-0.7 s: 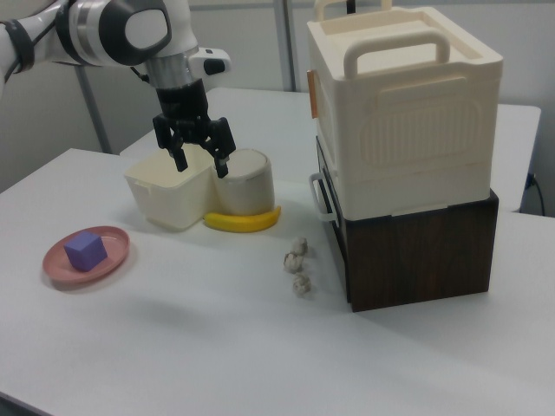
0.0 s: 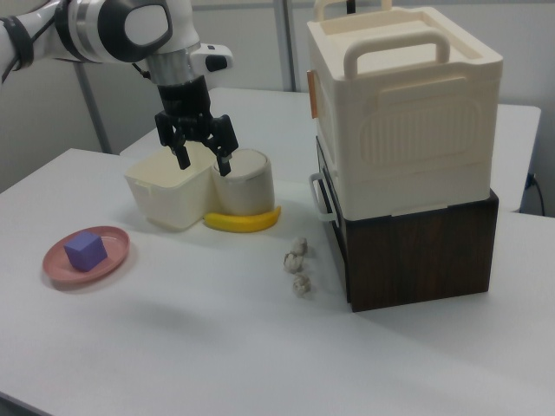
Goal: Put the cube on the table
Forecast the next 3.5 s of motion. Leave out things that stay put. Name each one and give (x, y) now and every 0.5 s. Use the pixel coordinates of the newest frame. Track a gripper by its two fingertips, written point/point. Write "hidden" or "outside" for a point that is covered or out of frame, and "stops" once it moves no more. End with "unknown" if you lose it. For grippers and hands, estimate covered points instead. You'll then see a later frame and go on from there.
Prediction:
purple cube: (86, 251) (86, 251) (86, 251) (86, 251) (86, 251) (89, 250) (104, 248) (176, 239)
gripper: (225, 173)/(188, 167) (196, 178)/(159, 171) (140, 191)/(109, 185) (106, 226)/(76, 221) (96, 240)/(67, 234) (89, 242)/(73, 239) (104, 232)/(91, 230) (186, 222)/(171, 219)

